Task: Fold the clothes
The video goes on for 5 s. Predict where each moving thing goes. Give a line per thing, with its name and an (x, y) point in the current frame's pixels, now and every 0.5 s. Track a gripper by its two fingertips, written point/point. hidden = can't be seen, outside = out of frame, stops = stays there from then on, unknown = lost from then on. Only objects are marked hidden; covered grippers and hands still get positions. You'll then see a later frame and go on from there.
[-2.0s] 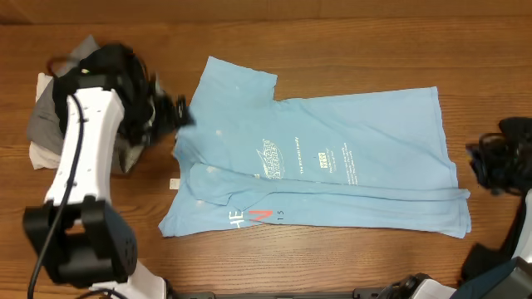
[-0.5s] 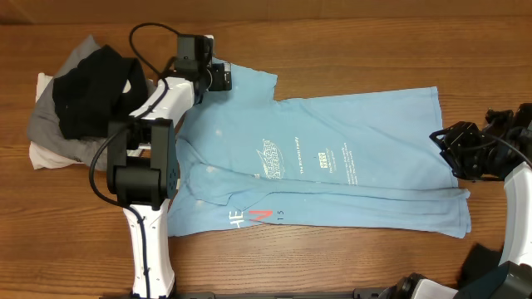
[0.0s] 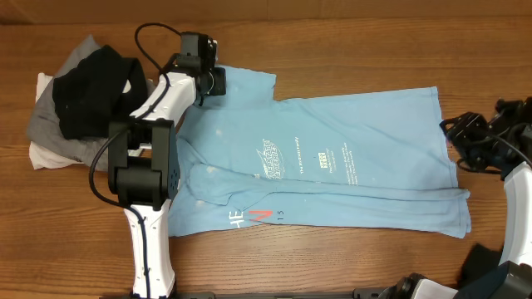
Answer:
light blue t-shirt: (309, 158) (312, 160) (312, 160) (312, 161) (313, 161) (315, 159) (315, 168) (316, 179) (316, 186) (316, 191) (315, 191)
robot's left gripper: (215, 84)/(215, 84) (210, 80)/(210, 80) (212, 87)/(212, 87) (214, 88)/(214, 88) (214, 90)/(214, 90) (207, 83)/(207, 83) (196, 99)/(197, 99) (189, 128)/(189, 128) (187, 167)/(188, 167) (187, 180)/(187, 180) (172, 184)/(196, 185)
robot's right gripper: (441, 124)/(451, 137) (433, 100)/(443, 110) (426, 84)/(445, 99) (428, 93)/(444, 104) (428, 102)/(429, 102) (443, 93)/(443, 93) (458, 112)/(458, 112) (465, 134)/(465, 134) (465, 152)/(465, 152) (470, 169)/(470, 169) (465, 168)/(488, 183)

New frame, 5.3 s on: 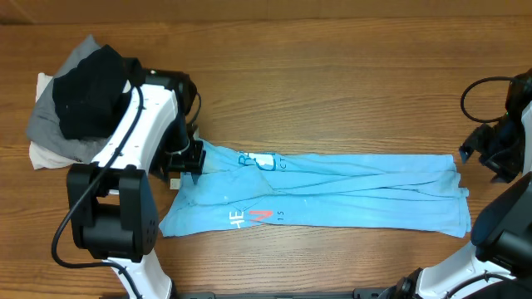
light blue t-shirt: (314, 190) (313, 189) (313, 189) (313, 189) (313, 189) (322, 190) (306, 189) (283, 189) (276, 189) stops
robot's left gripper: (169, 180)/(196, 181) (160, 123)/(191, 123) (116, 97)/(172, 93) stops
robot's right gripper: (463, 162)/(492, 181) (465, 151)/(493, 180) (490, 156)/(506, 189) (456, 171)/(477, 199) (438, 181)/(450, 195) (461, 187)/(462, 188) (422, 173)/(423, 173) (335, 168)/(336, 168) (311, 171)/(319, 173) (333, 165)/(338, 166) (331, 193)/(331, 193)

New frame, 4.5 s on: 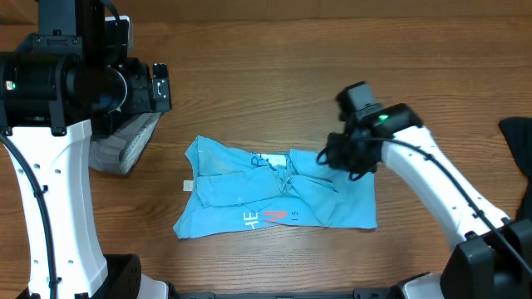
light blue t-shirt: (276, 189) (276, 189) (276, 189) (276, 189) (276, 189) (276, 189) (276, 189) (298, 186) (316, 183) stops
robot's left gripper: (115, 96)/(171, 92) (115, 95)/(171, 91) (114, 94)/(170, 89) (113, 92)/(170, 87) (113, 90)/(169, 86) (116, 93)/(172, 89) (133, 106)/(184, 102) (135, 105)/(185, 100) (141, 114)/(190, 107) (183, 164)/(219, 151) (210, 188)/(240, 178)
robot's right gripper: (333, 165)/(338, 166) (331, 193)/(331, 193) (307, 216)/(308, 216) (316, 202)/(316, 202) (310, 216)/(310, 216) (325, 184)/(339, 184) (358, 173)/(380, 182) (366, 184)/(366, 184) (391, 167)/(408, 181) (401, 153)/(426, 180) (397, 141)/(418, 168)

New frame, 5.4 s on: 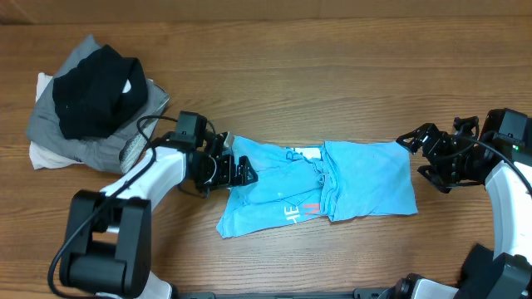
light blue t-shirt: (316, 183) (317, 183) (301, 188) (290, 184) (291, 181) (298, 184) stops
robot's left gripper: (226, 184)/(256, 179) (237, 189)/(258, 184) (235, 196)/(236, 196) (208, 144)/(208, 144) (295, 156)/(296, 156) (307, 188)/(342, 201) (262, 128)/(305, 133) (224, 112)/(248, 112) (221, 117)/(247, 117) stops
robot's right gripper: (396, 141)/(418, 168) (395, 143)/(417, 170) (395, 144)/(416, 172) (395, 144)/(416, 171) (395, 143)/(417, 171) (395, 143)/(417, 171) (375, 151)/(394, 167) (315, 157)/(337, 156) (295, 168)/(308, 167) (290, 185)/(307, 181) (278, 190)/(294, 180)

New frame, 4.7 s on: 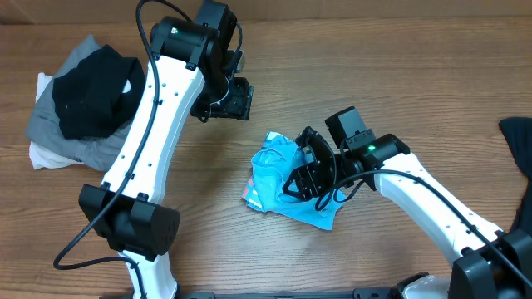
robot's right gripper: (284, 191)/(303, 183) (281, 198)/(288, 194) (307, 207)/(308, 207) (331, 217)/(346, 214) (302, 179)/(319, 176) (292, 170)/(313, 165) (302, 167)/(313, 165) (316, 164)/(321, 163) (328, 155)/(341, 154) (298, 163)/(312, 159) (303, 162)/(306, 161)

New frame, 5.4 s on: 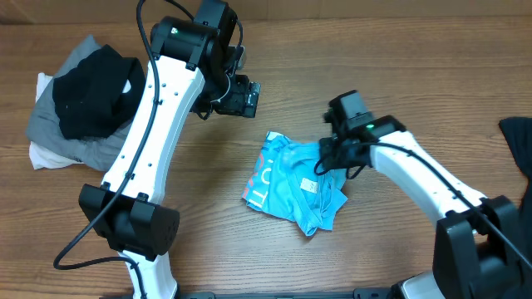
robot's right gripper: (331, 160)/(331, 160) (358, 155)/(359, 155) (338, 163)/(353, 164) (305, 191)/(318, 189) (303, 204)/(306, 203) (329, 206)/(330, 206) (331, 208)/(341, 209) (317, 172)/(325, 173) (304, 174)/(324, 180) (303, 172)/(311, 174) (319, 182)/(319, 182)

